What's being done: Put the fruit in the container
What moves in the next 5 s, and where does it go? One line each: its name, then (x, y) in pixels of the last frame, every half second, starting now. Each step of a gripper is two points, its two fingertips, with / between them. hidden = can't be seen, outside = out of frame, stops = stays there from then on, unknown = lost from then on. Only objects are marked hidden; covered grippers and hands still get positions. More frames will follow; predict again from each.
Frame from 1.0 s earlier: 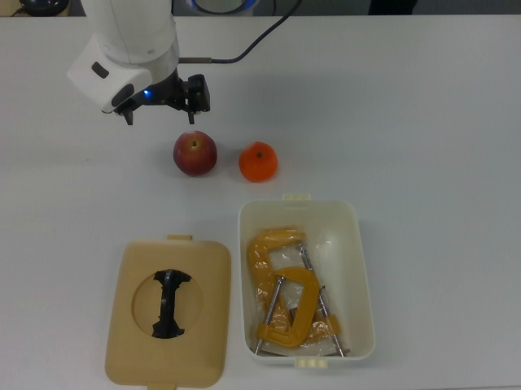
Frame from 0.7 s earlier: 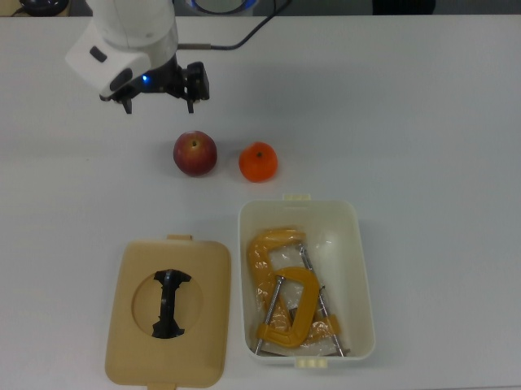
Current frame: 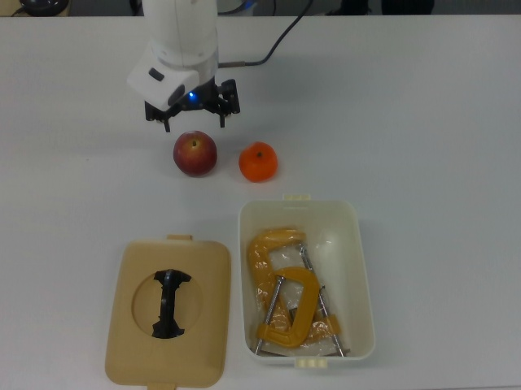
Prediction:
red apple: (195, 154) (195, 154) (192, 155) (209, 180) (246, 211) (268, 239) (268, 248) stops
orange fruit: (258, 162) (258, 162) (258, 162) (258, 162) (258, 162) (258, 162) (258, 162) (258, 162) (258, 162) (259, 163) (269, 180)
gripper: (169, 128)/(219, 124) (168, 152)/(214, 146) (172, 156)/(212, 150) (162, 167)/(213, 165) (238, 210)/(289, 208) (231, 196)/(289, 197) (216, 130)/(266, 126) (234, 143)/(278, 136) (238, 163)/(272, 156) (234, 160)/(272, 155) (245, 188)/(291, 184)

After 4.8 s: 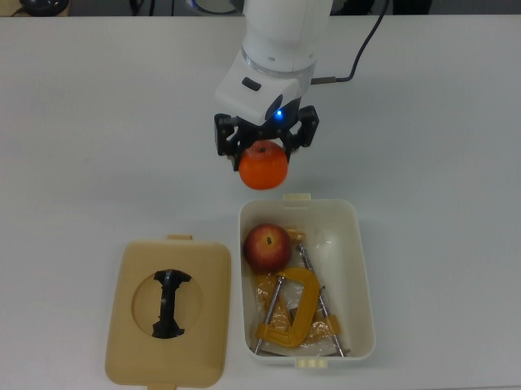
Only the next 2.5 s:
orange fruit: (263, 165) (279, 208) (310, 236) (328, 247) stops
gripper: (236, 164)/(280, 160) (250, 218)/(299, 214) (215, 157)/(271, 153) (147, 115)/(205, 113) (136, 115)/(193, 111) (126, 115)/(184, 110)

